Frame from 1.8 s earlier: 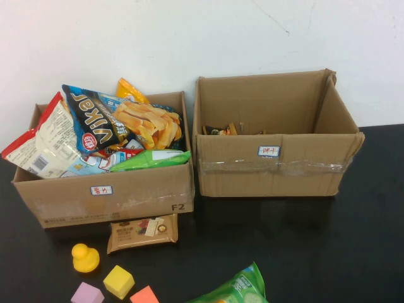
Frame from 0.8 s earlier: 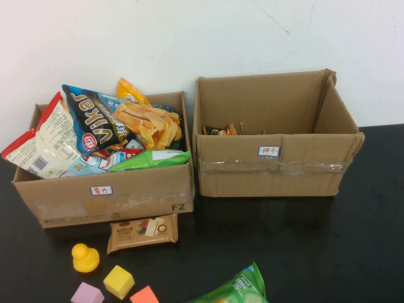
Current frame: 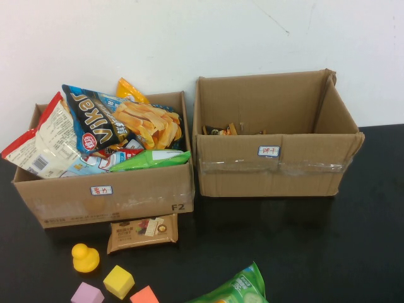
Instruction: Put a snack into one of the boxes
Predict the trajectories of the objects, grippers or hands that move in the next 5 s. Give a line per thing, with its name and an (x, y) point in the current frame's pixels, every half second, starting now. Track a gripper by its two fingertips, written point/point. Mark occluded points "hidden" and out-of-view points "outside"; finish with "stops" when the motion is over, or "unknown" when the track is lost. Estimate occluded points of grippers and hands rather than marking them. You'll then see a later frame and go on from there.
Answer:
green Lay's chip bag: (232, 299) (232, 299) (232, 299) (232, 299) (232, 299) (234, 298) (243, 254) (177, 130) (146, 66) (160, 84) (162, 88)
robot's left gripper: outside outside outside (112, 293)/(113, 295) (173, 287)/outside (185, 294)/outside (197, 243)/(208, 256) (80, 76)/(98, 81) (107, 75)/(128, 78) (82, 38)/(126, 47) (112, 170)/(129, 186)

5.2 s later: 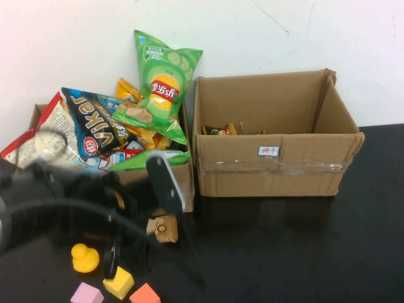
brown biscuit packet: (143, 232) (143, 232) (143, 232) (143, 232) (143, 232) (144, 234) (141, 239) (141, 244) (145, 247) (145, 247) (149, 246)
robot's left gripper: (127, 203)/(138, 225) (135, 203)/(152, 236) (138, 210)/(153, 242) (129, 207)/(148, 236) (139, 204)/(157, 226) (141, 202)/(156, 225) (147, 217)/(150, 222) (158, 212)/(158, 212) (144, 245)/(156, 255) (122, 224)/(149, 244) (130, 227)/(148, 243)

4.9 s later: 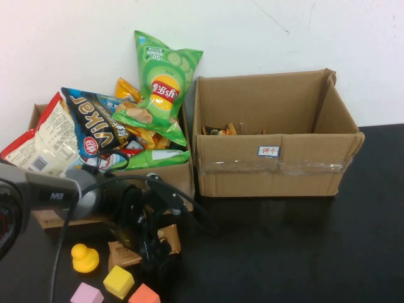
brown biscuit packet: (145, 247) (166, 245) (216, 147) (248, 93) (257, 112) (265, 130) (268, 138) stops
yellow cube: (119, 282) (131, 289) (136, 292) stops
robot's left gripper: (127, 222)/(150, 243) (145, 235)/(162, 251) (193, 139)/(216, 159) (196, 38)/(228, 52) (204, 59)/(229, 60) (193, 27)/(204, 28) (135, 46)/(135, 47) (3, 149)/(3, 149) outside outside outside

